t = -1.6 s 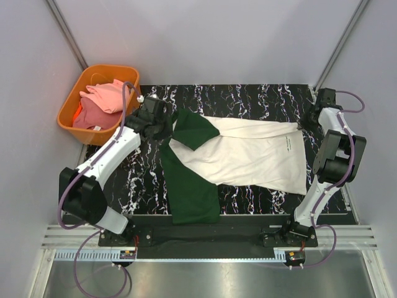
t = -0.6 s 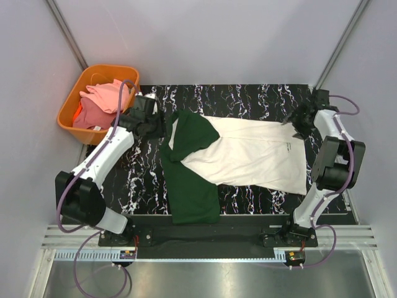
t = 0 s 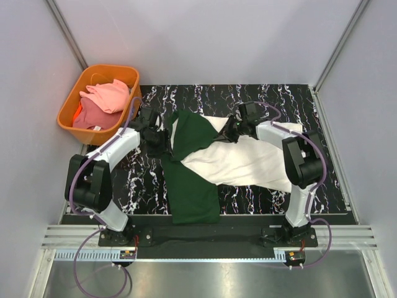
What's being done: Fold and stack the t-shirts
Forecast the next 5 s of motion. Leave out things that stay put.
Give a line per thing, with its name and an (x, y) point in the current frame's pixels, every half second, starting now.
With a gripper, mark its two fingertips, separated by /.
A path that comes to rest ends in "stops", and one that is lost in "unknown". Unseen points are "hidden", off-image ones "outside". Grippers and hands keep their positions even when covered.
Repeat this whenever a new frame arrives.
robot's left gripper: (163, 157)/(173, 155) (166, 161)/(175, 160) (174, 149)/(174, 149) (174, 145)/(174, 145) (173, 145)/(173, 145) (171, 151)/(171, 151) (173, 159)/(173, 159) (174, 165)/(180, 164) (167, 121)/(176, 117) (170, 123)/(177, 118) (173, 123)/(179, 118)
robot's right gripper: (215, 139)/(215, 140) (204, 151)/(205, 151) (199, 152)/(200, 153) (195, 148)/(198, 151) (197, 149)/(197, 149) (203, 154)/(203, 154) (210, 159)/(210, 159) (218, 161)/(218, 161) (225, 151)/(234, 156) (254, 131)/(265, 140) (272, 122)/(283, 133)

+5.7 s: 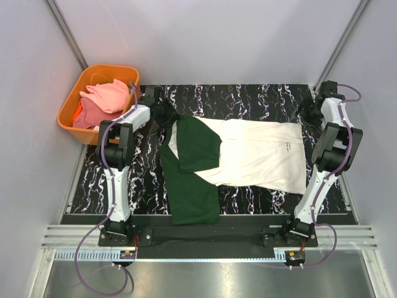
white t-shirt with green sleeves: (228, 160) (228, 160) (228, 160) (228, 160) (228, 159) (228, 155) (228, 151) stops
robot's left gripper: (172, 125)/(180, 117) (173, 121)/(181, 113) (178, 116)/(179, 115) (177, 115)/(177, 115) (176, 113)/(176, 113) (169, 109)/(169, 109) (166, 106)/(168, 105) (158, 105)/(168, 100) (160, 186)/(170, 183) (169, 205)/(178, 203) (180, 203)/(180, 203)
robot's right gripper: (291, 121)/(304, 129) (292, 127)/(302, 133) (294, 128)/(300, 131) (292, 121)/(304, 127) (298, 124)/(298, 124) (301, 122)/(301, 122) (300, 116)/(301, 117) (306, 114)/(320, 125) (260, 151)/(275, 160) (260, 156)/(274, 166) (260, 156)/(274, 166)

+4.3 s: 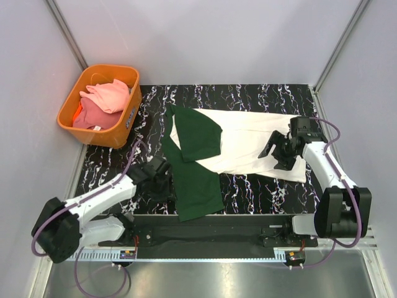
white t-shirt with green sleeves: (228, 151) (228, 151) (228, 150) (230, 148) (230, 148) (230, 147) (230, 147) (232, 143) (235, 138) (235, 135) (235, 133)
robot's left gripper: (166, 201)/(176, 199) (174, 204)/(180, 202) (181, 196)/(181, 196) (186, 183)/(186, 183) (188, 181)/(188, 181) (187, 178)/(187, 178) (180, 173)/(180, 173) (187, 149)/(187, 149) (183, 125)/(183, 125) (180, 120)/(180, 120) (174, 119)/(174, 119)
robot's right gripper: (260, 157)/(274, 167) (260, 157)/(274, 167) (263, 158)/(275, 168) (292, 165)/(297, 172) (300, 179)/(303, 185) (298, 180)/(300, 184) (301, 183)/(301, 183) (306, 167)/(306, 167) (304, 153)/(304, 153) (304, 138)/(304, 138) (301, 131)/(301, 131)

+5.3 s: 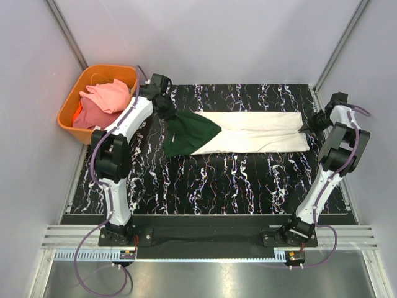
robot's left gripper: (175, 118)/(175, 118) (175, 118)/(175, 118) (178, 114)/(178, 114) (170, 118)/(181, 114) (168, 141)/(178, 138) (172, 150)/(179, 148) (162, 137)/(172, 134) (166, 126)/(177, 123) (169, 124)/(178, 121) (174, 126)/(179, 124) (177, 125)/(177, 125)
robot's right gripper: (300, 131)/(300, 131) (299, 130)/(300, 130) (301, 125)/(303, 129) (293, 115)/(301, 126) (220, 122)/(228, 130) (209, 134)/(209, 134) (211, 148)/(212, 149) (200, 131)/(206, 138) (197, 135)/(203, 142) (198, 138)/(203, 146) (197, 137)/(200, 142)

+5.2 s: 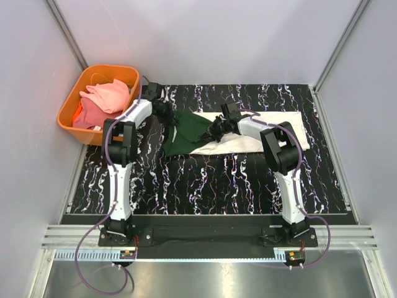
robot's left gripper: (177, 124)/(177, 124) (177, 119)/(177, 119) (177, 120)/(178, 120) (178, 119)/(178, 119) (175, 130)/(175, 130) (175, 141)/(175, 141) (168, 137)/(178, 133) (172, 135)/(181, 132) (175, 133)/(181, 130) (179, 132)/(179, 132) (171, 132)/(178, 129)
robot's right gripper: (199, 139)/(199, 140) (203, 138)/(203, 138) (206, 131)/(206, 131) (205, 131)/(205, 131) (209, 134)/(209, 134) (211, 142)/(211, 142) (212, 141)/(217, 146) (215, 131)/(221, 136) (217, 132)/(221, 134) (223, 132)/(223, 132) (224, 132)/(227, 134)

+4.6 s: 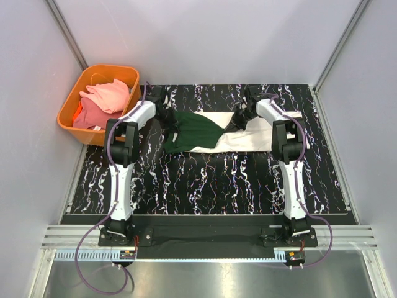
white t-shirt with green sleeves: (235, 132) (235, 132) (235, 132) (234, 134) (233, 134) (232, 134) (231, 131) (223, 137) stops
robot's left gripper: (179, 132)/(179, 132) (170, 128)/(176, 126) (184, 138)/(188, 137) (169, 147)/(177, 145) (171, 135)/(180, 130) (184, 144)/(191, 138) (180, 135)/(187, 131) (170, 124)/(178, 122) (166, 119)/(174, 116) (177, 129)/(184, 126) (185, 118)/(191, 114)
robot's right gripper: (225, 132)/(225, 132) (225, 130)/(228, 133) (207, 136)/(209, 137) (215, 147)/(218, 149) (232, 135)/(243, 142) (246, 138)/(262, 142) (250, 146)/(266, 149) (228, 158)/(243, 163) (227, 158)/(241, 160) (245, 160)/(246, 160) (233, 171)/(234, 171)

